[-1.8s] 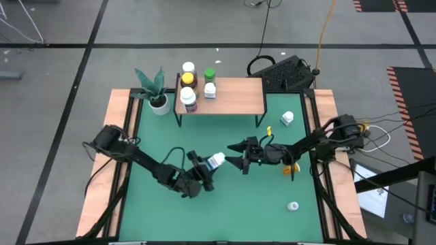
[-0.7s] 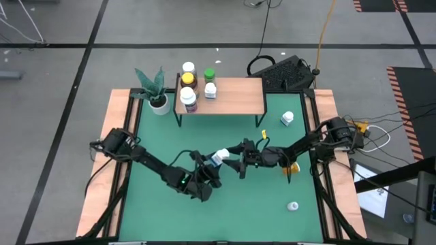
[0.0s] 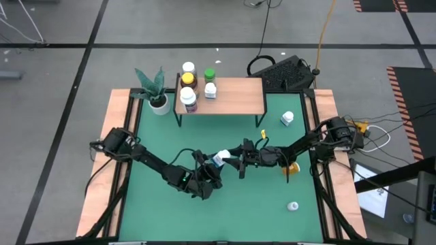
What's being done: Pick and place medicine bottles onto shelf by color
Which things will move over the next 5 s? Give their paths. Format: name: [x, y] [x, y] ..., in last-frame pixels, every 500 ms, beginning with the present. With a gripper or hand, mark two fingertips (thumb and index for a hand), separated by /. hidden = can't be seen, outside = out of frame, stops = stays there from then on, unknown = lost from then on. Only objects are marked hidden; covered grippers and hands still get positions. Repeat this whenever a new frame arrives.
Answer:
white bottle with blue label: [221, 159] [220, 161] [220, 135] [213, 109] [210, 101] stops
robot's left gripper: [218, 153]/[224, 164] [215, 156]/[221, 169] [204, 147]/[213, 159] [203, 144]/[213, 155] [204, 143]/[213, 154] [204, 144]/[212, 155] [203, 143]/[212, 154] [202, 145]/[210, 156] [200, 150]/[209, 161] [204, 150]/[213, 161] [205, 152]/[214, 163]
robot's right gripper: [222, 157]/[224, 151] [220, 160]/[222, 153] [219, 138]/[220, 129] [214, 110]/[214, 102] [209, 103]/[209, 95] [210, 103]/[210, 95] [210, 102]/[211, 92] [212, 100]/[214, 90] [242, 118]/[245, 109] [272, 131]/[277, 123] [280, 148]/[284, 142]

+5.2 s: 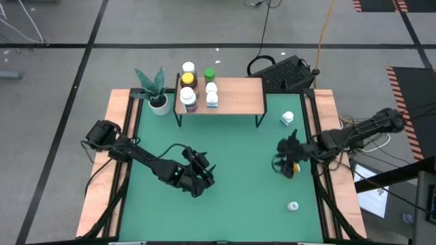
small white pill bottle: hidden hidden [290, 157] [290, 157] hidden hidden hidden [279, 159] hidden hidden [230, 85]
robot's left gripper: [207, 153]/[216, 164] [212, 153]/[219, 165] [218, 149]/[224, 162] [217, 150]/[224, 163] [215, 153]/[222, 165] [215, 155]/[222, 168] [215, 154]/[222, 167] [215, 154]/[222, 166] [218, 148]/[224, 160] [217, 152]/[223, 163] [219, 156]/[224, 168]
robot's right gripper: [274, 164]/[276, 158] [277, 184]/[278, 179] [277, 192]/[278, 188] [280, 176]/[281, 172] [286, 156]/[290, 148] [290, 156]/[294, 147] [290, 156]/[293, 151] [275, 162]/[278, 157] [248, 133]/[249, 126] [233, 87]/[233, 80] [231, 85]/[230, 79]

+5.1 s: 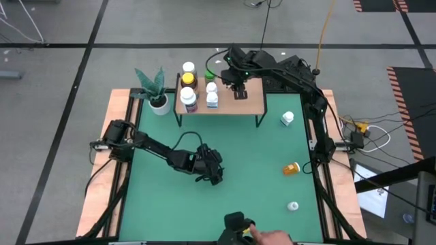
small white pill bottle: [230, 85] [225, 85] [225, 83] [227, 82] [227, 82] [229, 85] [230, 86] [232, 88] [234, 90] [239, 98] [247, 135]
human hand: [254, 242]/[251, 225] [251, 243]/[247, 226] [250, 244]/[247, 227] [254, 242]/[251, 224] [257, 240]/[251, 221] [260, 239]/[253, 219] [263, 239]/[255, 220] [263, 239]/[255, 221] [265, 241]/[257, 224] [267, 244]/[260, 229] outside
robot's left gripper: [218, 155]/[224, 167] [218, 156]/[224, 168] [220, 156]/[225, 168] [220, 155]/[225, 168] [220, 154]/[225, 167] [219, 152]/[224, 164] [219, 151]/[224, 163] [219, 151]/[224, 163] [219, 151]/[224, 163] [219, 151]/[225, 163] [226, 161]/[230, 173]
robot's right gripper: [230, 87]/[230, 80] [226, 87]/[226, 80] [224, 86]/[225, 80] [226, 84]/[228, 77] [226, 85]/[227, 78] [226, 84]/[228, 75] [227, 85]/[228, 76] [231, 89]/[231, 81] [235, 96]/[234, 89] [238, 94]/[238, 87] [245, 143]/[244, 136]

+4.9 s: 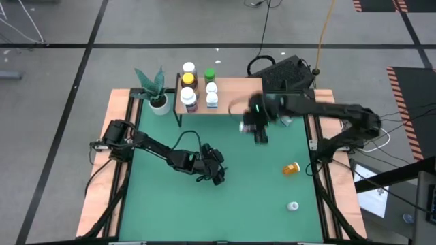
small white pill bottle: [247, 127] [247, 166] [244, 172] [242, 176] [242, 174] [242, 172] [243, 167] [245, 165] [245, 168] [246, 172] [246, 174]
robot's left gripper: [221, 155]/[227, 167] [233, 164]/[236, 178] [236, 167]/[238, 180] [238, 172]/[238, 183] [238, 172]/[239, 179] [238, 167]/[239, 174] [237, 164]/[239, 171] [242, 158]/[244, 165] [244, 160]/[245, 169] [244, 164]/[244, 173] [243, 166]/[244, 176]
robot's right gripper: [246, 131]/[245, 124] [244, 170]/[243, 163] [241, 180]/[241, 173] [238, 181]/[238, 174] [238, 181]/[238, 174] [238, 178]/[239, 167] [250, 168]/[251, 159] [257, 165]/[256, 157] [261, 179]/[257, 168] [254, 182]/[252, 169] [249, 181]/[249, 168]

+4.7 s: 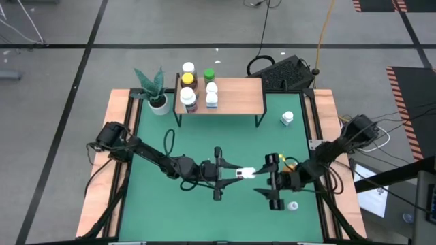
small white pill bottle: [246, 173] [246, 174] [246, 178] [247, 177] [248, 175] [247, 168] [248, 162] [243, 152] [238, 132] [234, 97] [225, 86]
robot's left gripper: [244, 166]/[244, 176] [244, 168]/[244, 178] [243, 175]/[242, 185] [244, 172]/[243, 181] [244, 171]/[244, 181] [245, 164]/[245, 176] [238, 156]/[240, 171] [227, 153]/[229, 166] [225, 149]/[227, 160] [228, 154]/[231, 165] [229, 154]/[232, 164]
robot's right gripper: [248, 187]/[248, 173] [249, 182]/[251, 169] [253, 177]/[255, 164] [250, 185]/[248, 166] [250, 181]/[249, 169] [246, 171]/[247, 162] [245, 164]/[246, 156] [239, 154]/[239, 147] [234, 135]/[235, 127] [230, 97]/[232, 91] [221, 85]/[223, 79]

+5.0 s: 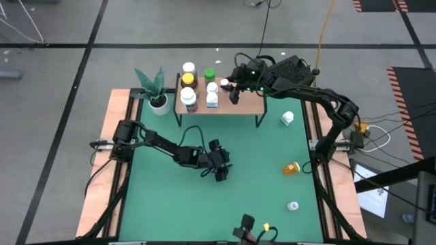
robot's right gripper: [221, 85]/[223, 79] [221, 80]/[224, 75] [221, 81]/[224, 75] [221, 80]/[225, 72] [237, 121]/[240, 112] [268, 135]/[274, 126] [281, 117]/[290, 110] [284, 118]/[294, 112] [283, 116]/[293, 110] [283, 119]/[291, 114] [283, 117]/[288, 113]

